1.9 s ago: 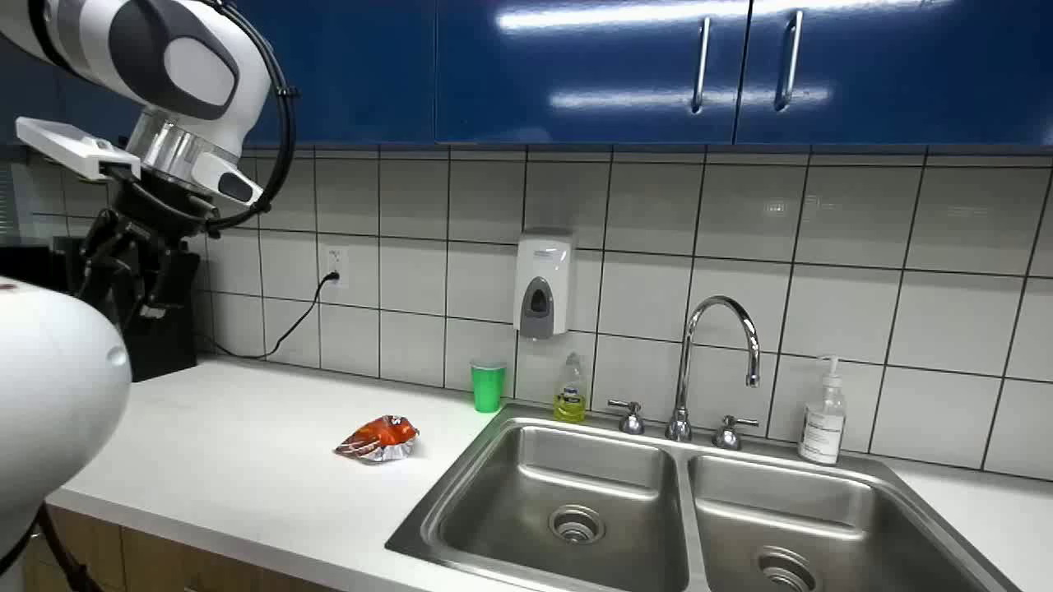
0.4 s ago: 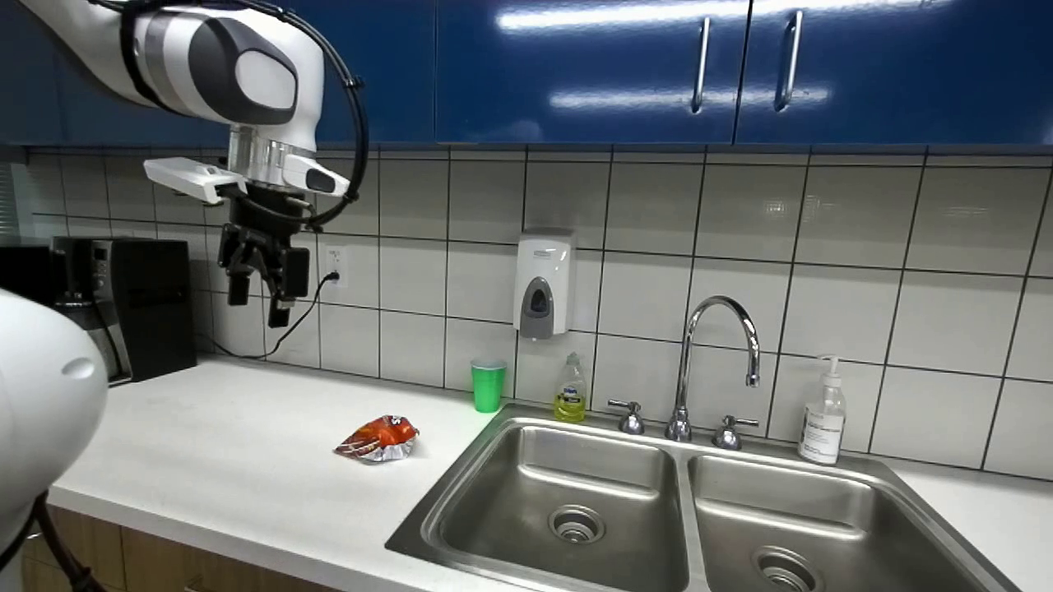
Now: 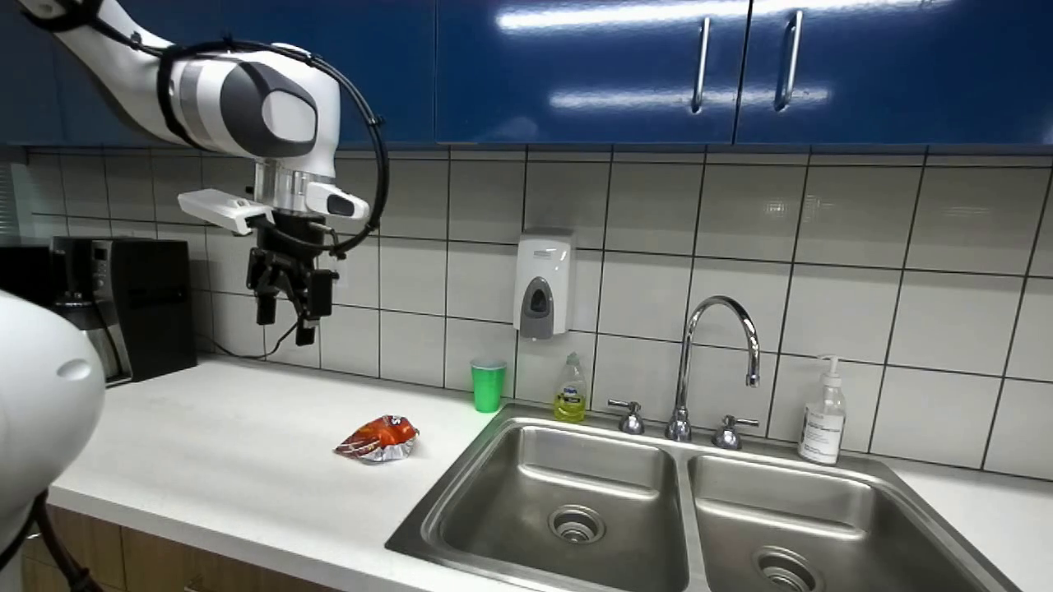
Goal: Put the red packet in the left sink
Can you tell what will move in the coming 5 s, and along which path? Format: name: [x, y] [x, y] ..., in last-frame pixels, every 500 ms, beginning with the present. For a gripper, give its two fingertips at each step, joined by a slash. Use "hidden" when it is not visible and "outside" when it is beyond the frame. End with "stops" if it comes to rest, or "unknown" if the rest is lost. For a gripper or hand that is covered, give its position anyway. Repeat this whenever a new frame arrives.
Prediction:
gripper: [307, 342]/[267, 324] [328, 381]/[292, 362] [356, 409]/[324, 388] [382, 421]/[352, 402] [393, 416]/[364, 399] [389, 415]/[365, 400] [391, 420]/[369, 406] [394, 427]/[373, 413] [392, 429]/[371, 415] [390, 433]/[375, 423] [385, 433]/[382, 431]

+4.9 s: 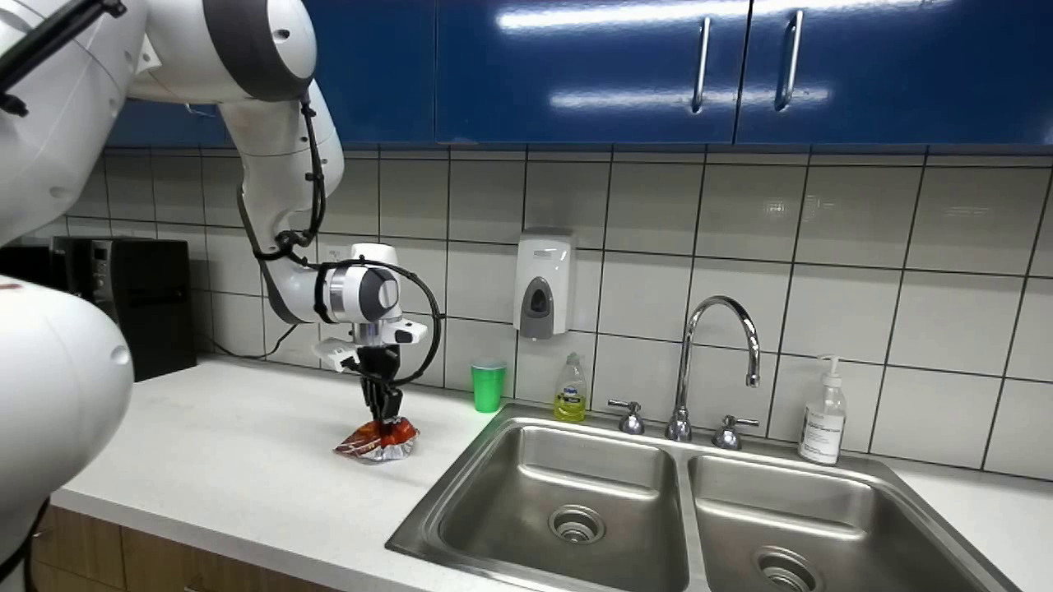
red snack packet: [378, 439] [380, 438] [379, 425] [377, 412] [355, 401] [345, 407] [370, 410] [408, 413] [446, 418] [478, 429] [505, 453]
gripper: [386, 434]/[379, 430] [384, 429]/[383, 429] [383, 427]/[383, 427] [382, 402]/[381, 402] [360, 392]/[360, 392] [347, 398]/[347, 398] [372, 400]/[372, 400] [411, 402]/[411, 402] [451, 407]/[450, 407] [483, 415]/[483, 415] [510, 441]/[510, 441]

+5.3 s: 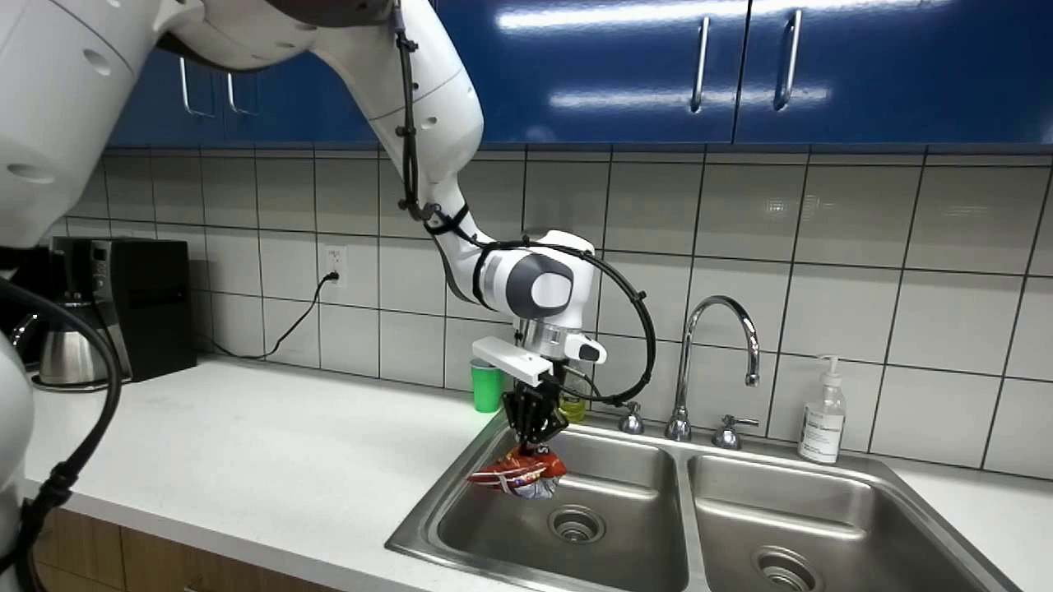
red snack packet: [522, 474] [533, 495] [535, 495] [534, 500] [542, 513] [545, 532] [545, 542] [546, 545] stops
gripper: [524, 462]/[524, 462] [535, 485]/[535, 485] [536, 484]/[535, 484] [533, 490]/[533, 490] [543, 499]/[543, 499] [543, 522]/[543, 521] [546, 529]/[545, 529] [547, 532]/[547, 532] [550, 536]/[547, 534] [563, 540]/[538, 522] [572, 515]/[536, 491]

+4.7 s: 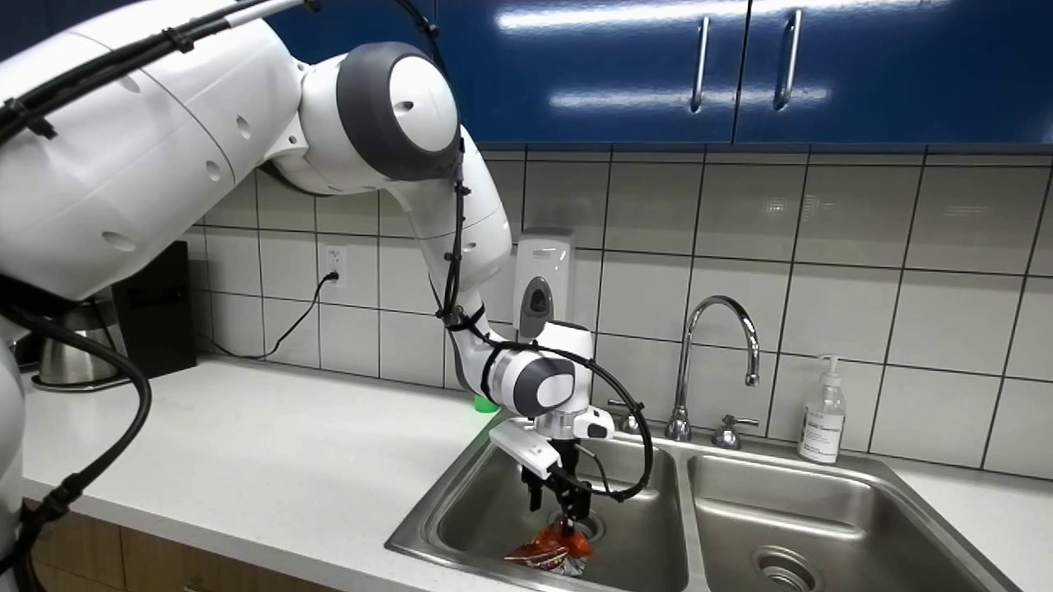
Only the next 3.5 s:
gripper: [567, 536]/[536, 514] [570, 503]/[534, 479] [548, 480]/[508, 460] [505, 472]/[460, 458] [451, 481]/[401, 472] [419, 487]/[364, 479] [406, 485]/[348, 478] [401, 482]/[342, 476]

